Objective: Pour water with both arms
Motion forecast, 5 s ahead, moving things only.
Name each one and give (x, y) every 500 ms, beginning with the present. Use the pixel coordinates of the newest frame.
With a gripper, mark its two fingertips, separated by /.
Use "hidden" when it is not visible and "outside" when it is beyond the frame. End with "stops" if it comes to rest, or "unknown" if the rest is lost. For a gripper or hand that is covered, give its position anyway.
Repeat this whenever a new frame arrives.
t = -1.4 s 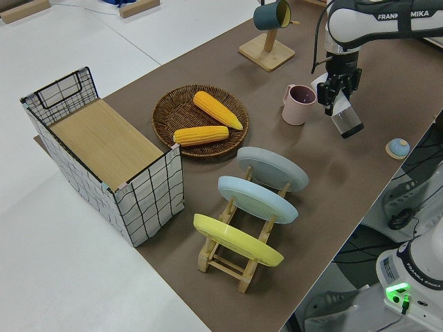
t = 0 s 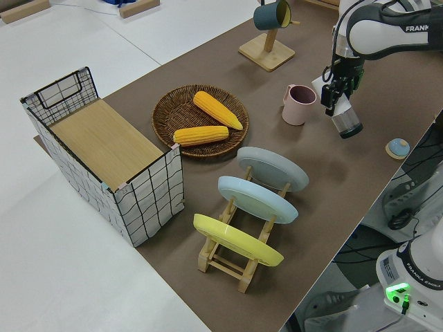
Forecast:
white bottle with clear base: (337, 106) (314, 95) (291, 84) (258, 73) (205, 63) (152, 53) (115, 65) (92, 97) (98, 109) (106, 119) (108, 121)
robot's left gripper: (342, 106)/(329, 115) (332, 102)/(320, 112) (302, 93)/(291, 105) (268, 67)/(259, 80) (233, 37)/(222, 51) (172, 50)/(156, 68) (109, 64)/(86, 83) (99, 97)/(75, 114) (115, 112)/(91, 127) (118, 118)/(93, 133) (123, 116)/(88, 137)

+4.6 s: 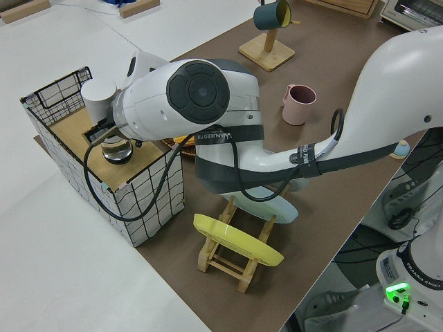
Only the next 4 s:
robot's left gripper: (118, 118)/(93, 133) (124, 116)/(86, 139) (127, 105)/(90, 130) (146, 122)/(108, 148) (177, 109)/(145, 137) (213, 85)/(188, 110) (232, 78)/(209, 100) (263, 56)/(240, 72) (292, 31)/(269, 46)

